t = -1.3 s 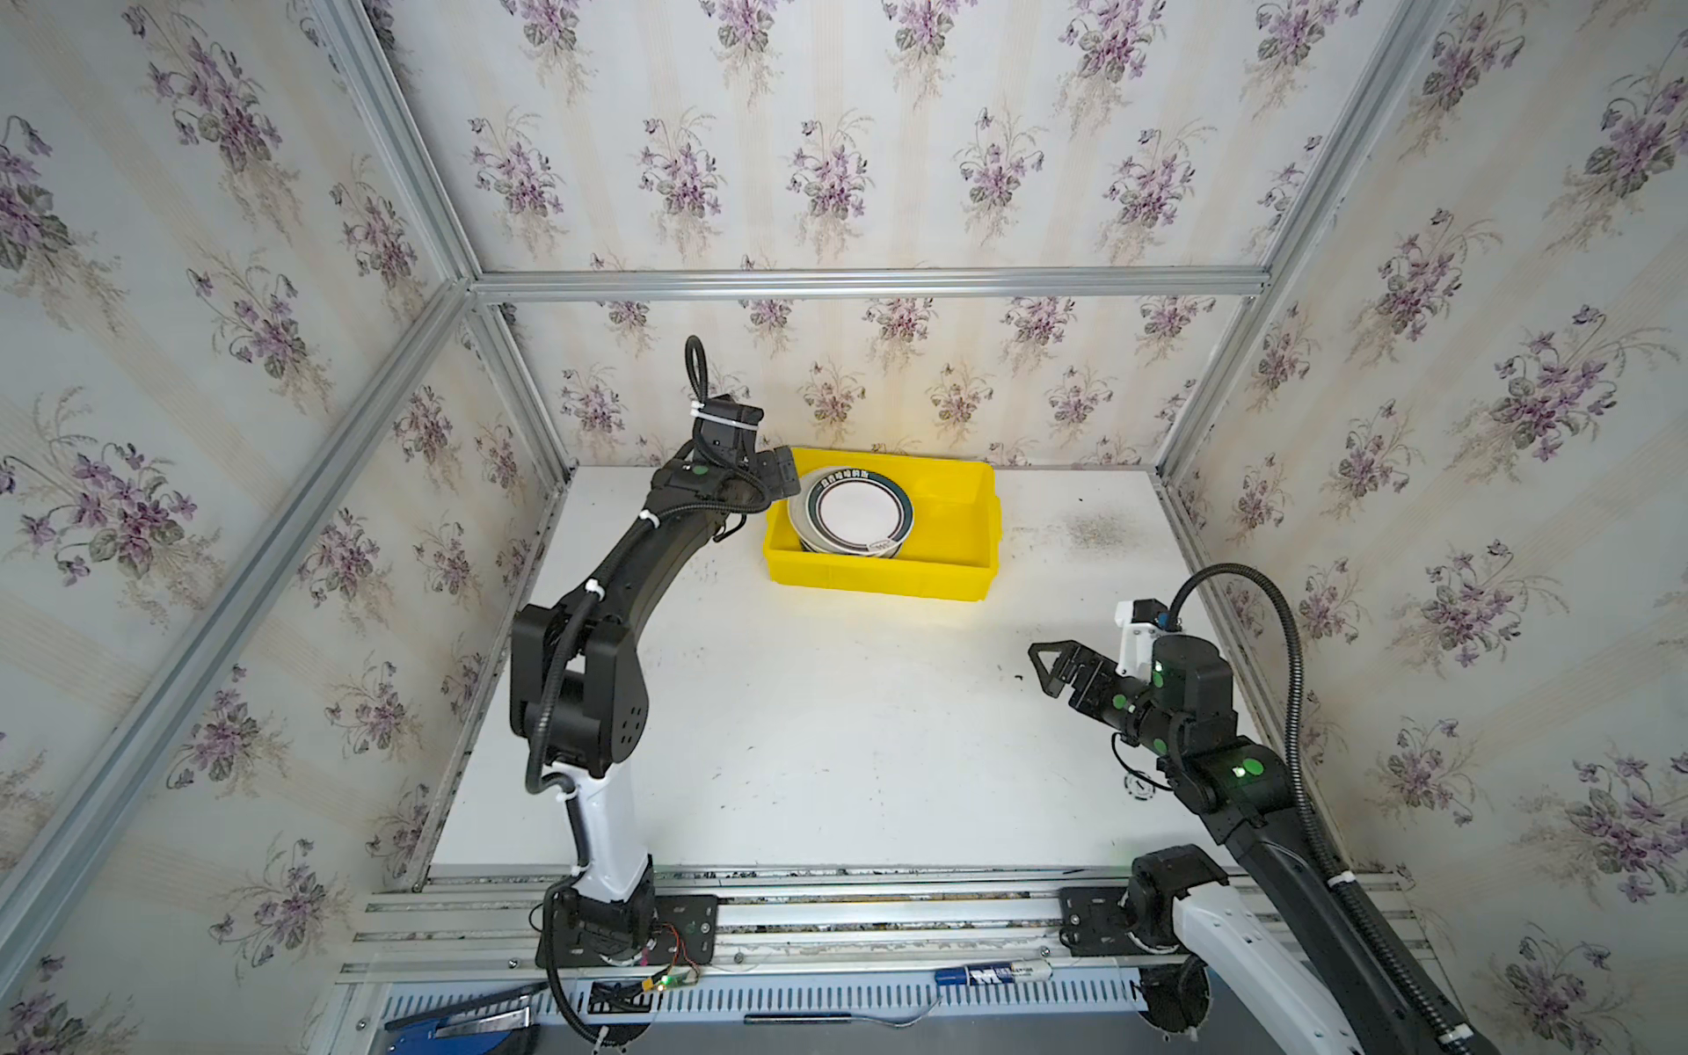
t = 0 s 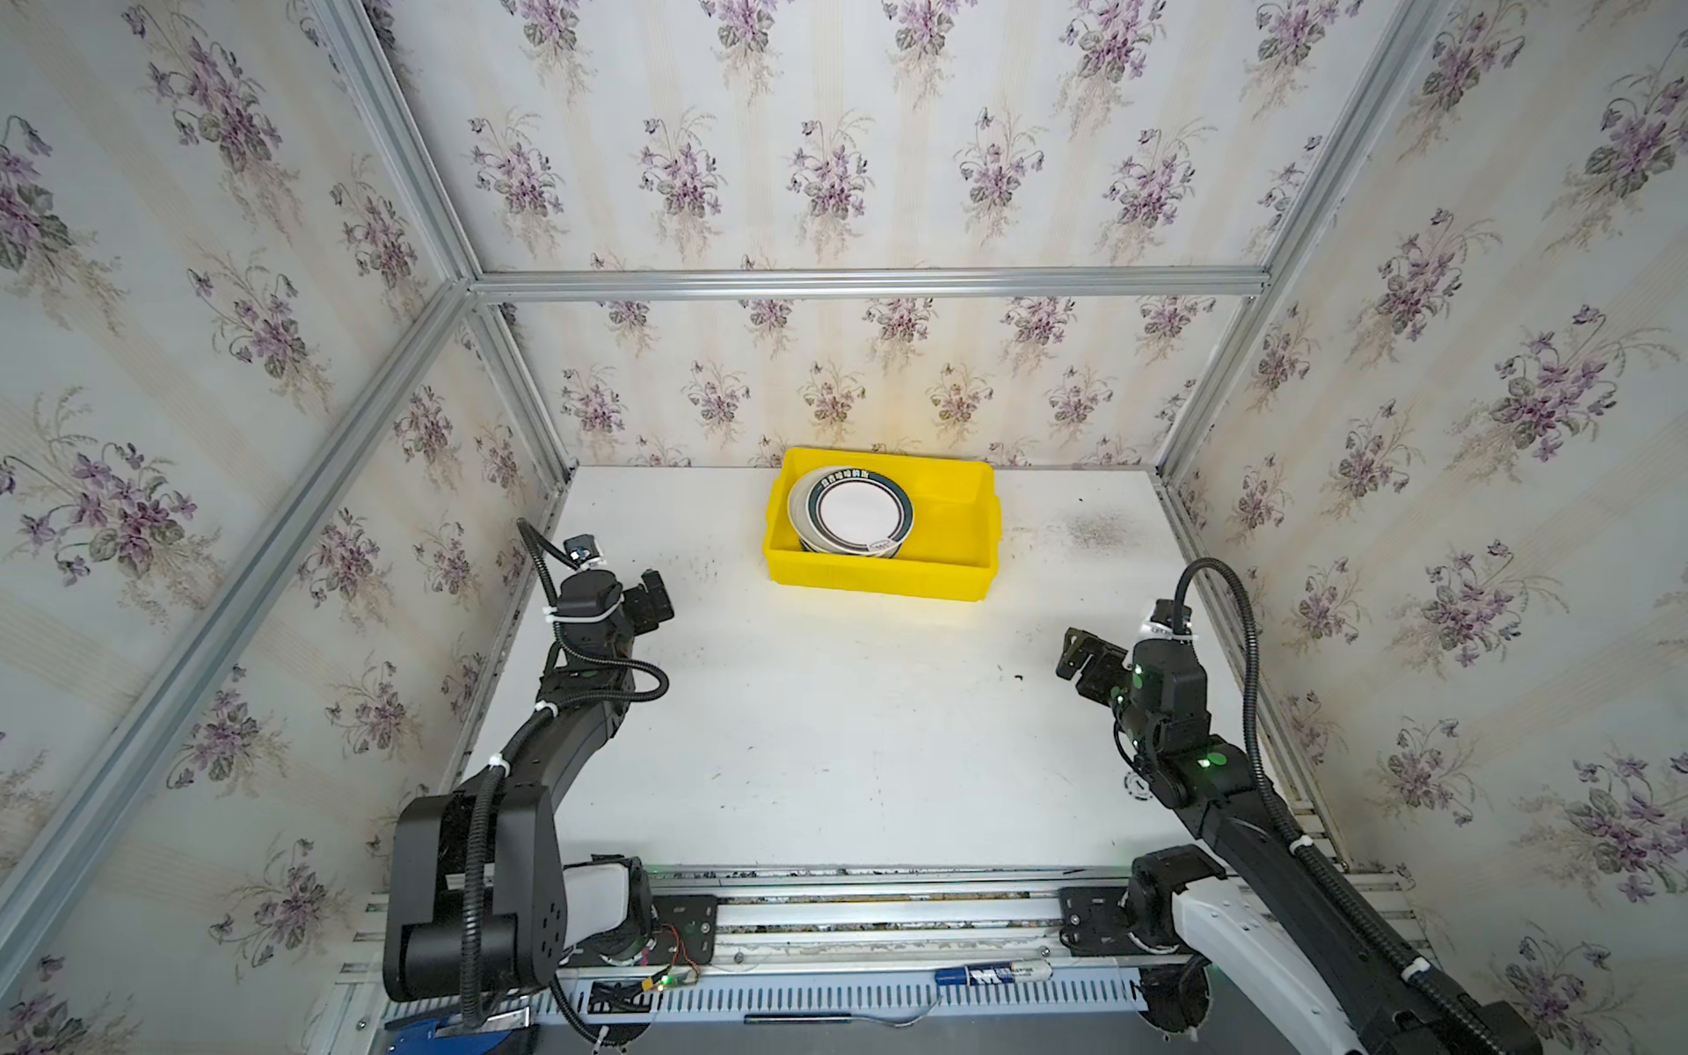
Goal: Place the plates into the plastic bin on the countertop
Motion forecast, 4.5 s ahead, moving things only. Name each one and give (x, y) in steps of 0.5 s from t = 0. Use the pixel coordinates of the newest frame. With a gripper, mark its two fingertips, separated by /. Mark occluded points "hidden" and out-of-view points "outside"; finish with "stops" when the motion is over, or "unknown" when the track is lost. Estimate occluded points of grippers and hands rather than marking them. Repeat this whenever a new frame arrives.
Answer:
robot's left gripper: (588, 595)/(653, 576) (594, 607)/(658, 587) (600, 607)/(663, 589) (626, 611)/(691, 604) stops
robot's right gripper: (1070, 631)/(1132, 658) (1068, 626)/(1131, 653) (1069, 626)/(1130, 653) (1076, 621)/(1137, 650) (1090, 630)/(1157, 658) (1085, 621)/(1157, 635) (1077, 629)/(1148, 639) (1064, 596)/(1132, 600) stops

